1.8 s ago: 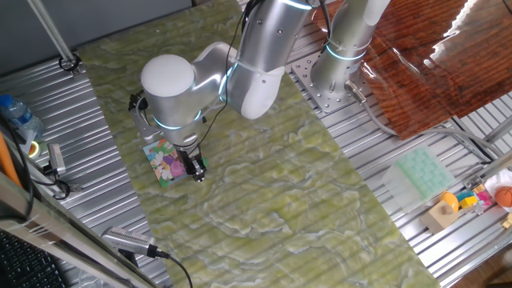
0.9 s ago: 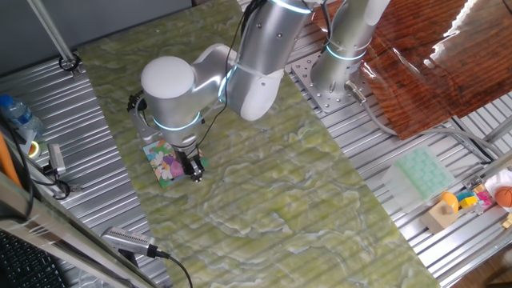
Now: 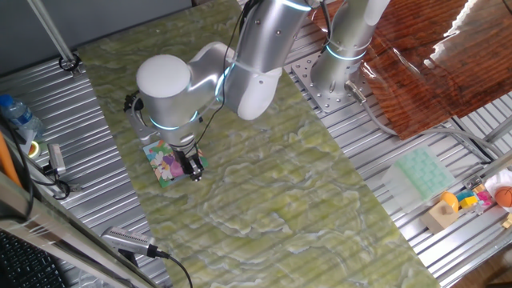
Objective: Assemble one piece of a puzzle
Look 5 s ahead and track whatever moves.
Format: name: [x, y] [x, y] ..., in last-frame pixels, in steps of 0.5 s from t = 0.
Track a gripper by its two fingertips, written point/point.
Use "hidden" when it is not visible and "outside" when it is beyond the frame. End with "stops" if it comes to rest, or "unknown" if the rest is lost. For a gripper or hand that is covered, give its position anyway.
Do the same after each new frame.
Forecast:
gripper: [194, 178]/[187, 168] [191, 173]/[184, 164] [190, 173]/[182, 164] [191, 174]/[179, 161] stops

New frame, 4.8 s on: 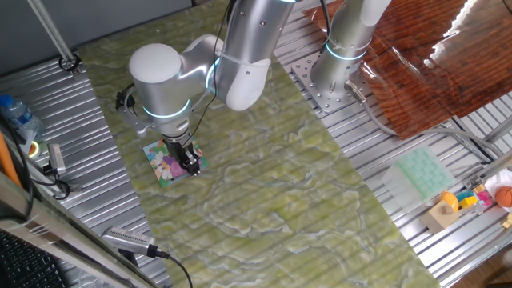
gripper: [192, 174]/[179, 161] [189, 176]/[178, 163] [191, 180]/[180, 166] [192, 183]/[181, 169] stops

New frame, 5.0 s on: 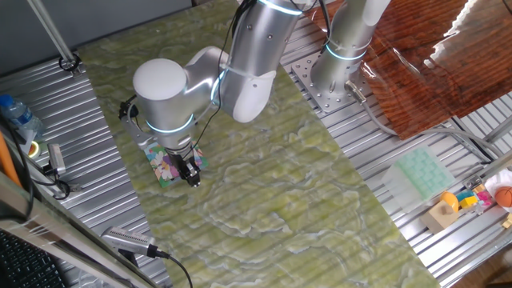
gripper: [192, 184]/[181, 170] [191, 184]/[180, 170] [191, 180]/[179, 166] [190, 178]/[177, 164] [195, 177]/[175, 155] [197, 179]/[177, 156] [198, 179]/[179, 157] stops

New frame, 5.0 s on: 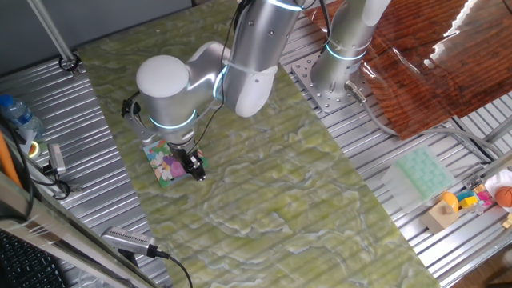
gripper: [197, 177]/[181, 160] [196, 177]/[180, 159] [197, 178]/[184, 162] [196, 179]/[184, 165] [194, 177]/[183, 163] [192, 177]/[183, 164] [186, 169]/[185, 168] [184, 167]/[184, 167] stops

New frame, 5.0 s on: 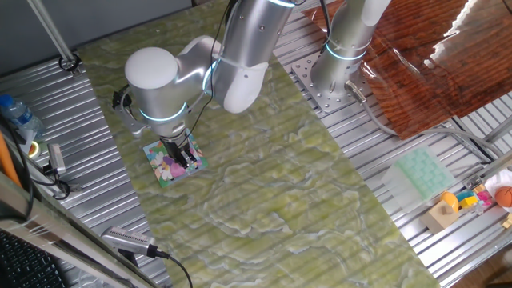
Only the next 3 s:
gripper: [182, 164]/[182, 164] [182, 163]/[182, 163] [182, 159]/[182, 159] [185, 153]/[185, 153] stops

